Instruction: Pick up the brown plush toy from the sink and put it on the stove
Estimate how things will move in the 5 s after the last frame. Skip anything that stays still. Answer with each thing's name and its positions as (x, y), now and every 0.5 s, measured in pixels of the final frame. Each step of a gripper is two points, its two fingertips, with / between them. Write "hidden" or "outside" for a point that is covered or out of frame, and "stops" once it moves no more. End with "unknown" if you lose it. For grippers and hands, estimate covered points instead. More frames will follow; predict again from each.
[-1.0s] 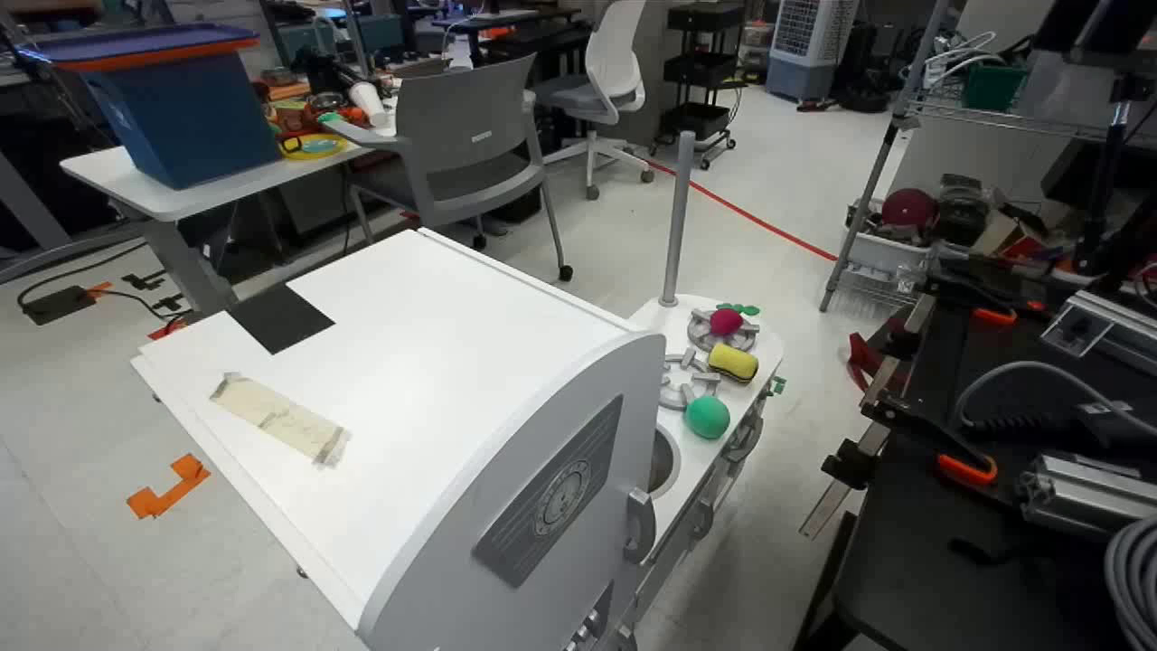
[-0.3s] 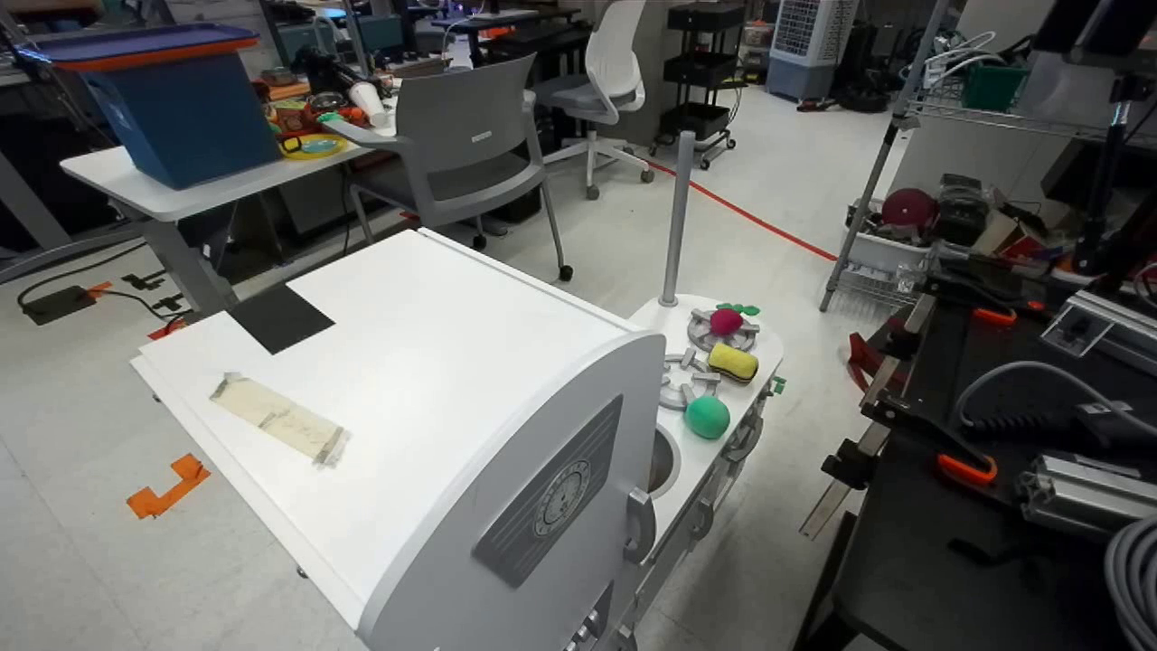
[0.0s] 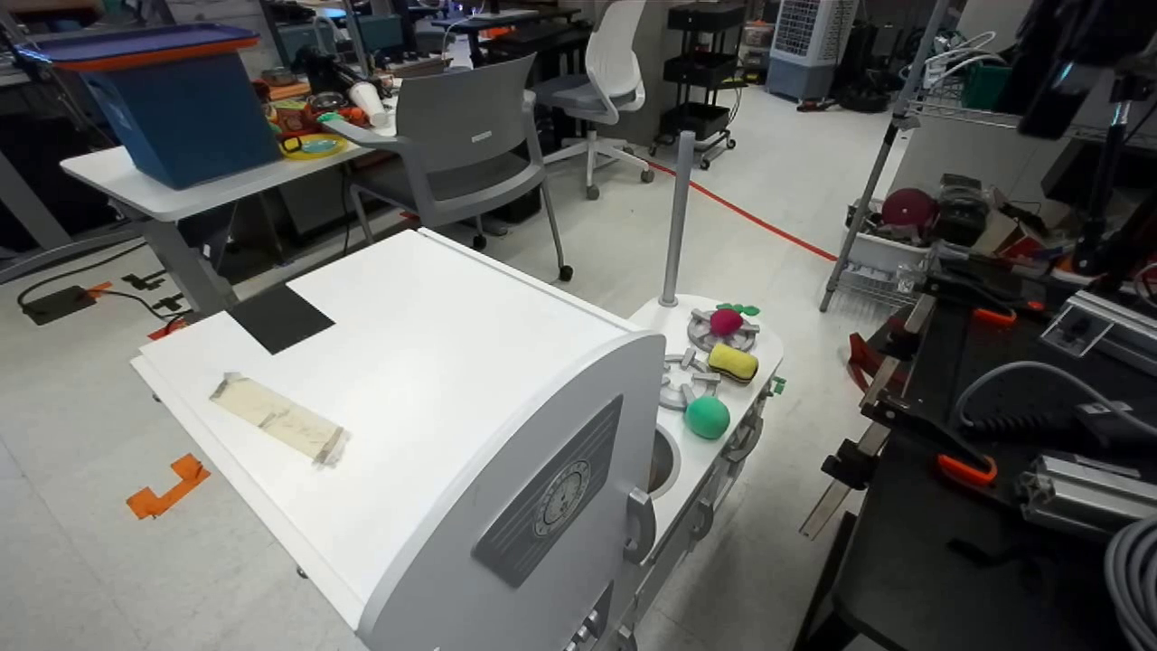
gripper: (1011, 112)/(1039, 132) (852, 230)/(836, 273) (772, 280)/(736, 323) (754, 351)/(714, 391) (733, 415)/(691, 451) (688, 431)/(643, 458) (661, 453)/(615, 479) (654, 462)/(609, 489) (657, 451)/(623, 473) (647, 451)/(634, 459) (636, 452)/(624, 459)

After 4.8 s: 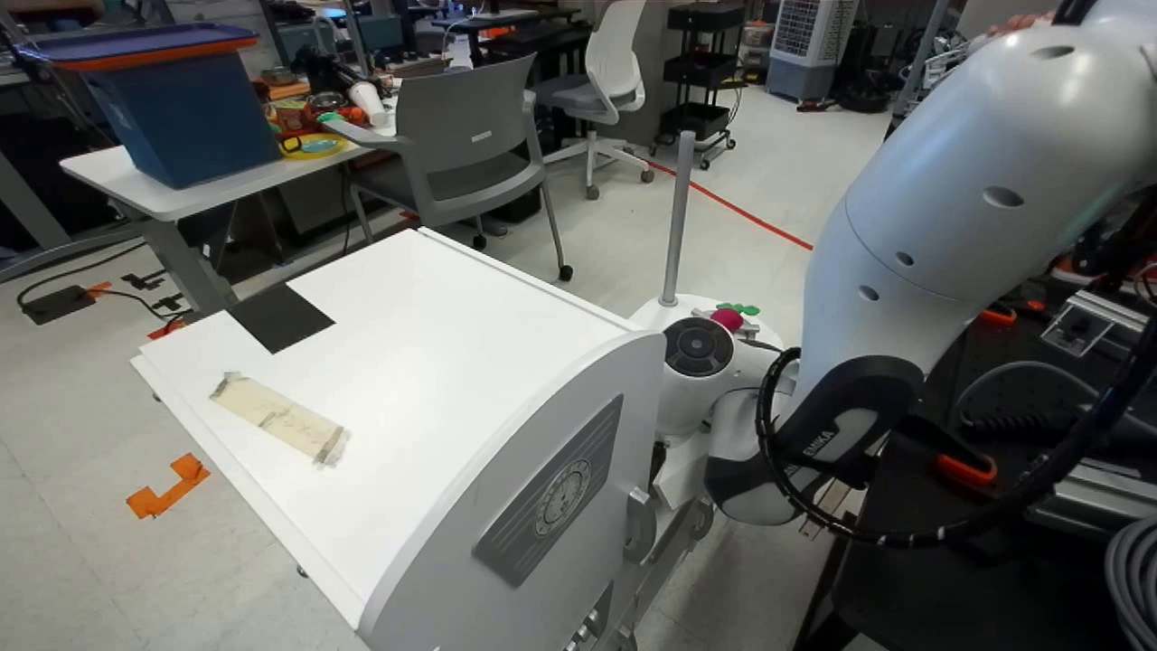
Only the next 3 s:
brown plush toy: hidden hidden (651, 400) (666, 369) (687, 369) (692, 375) (692, 378)
gripper: (646, 454)/(635, 462) (615, 441)/(603, 447) (634, 392)/(622, 396) (671, 359)/(659, 363) (699, 359)/(687, 363) (709, 361)/(678, 372) (747, 361)/(698, 382)

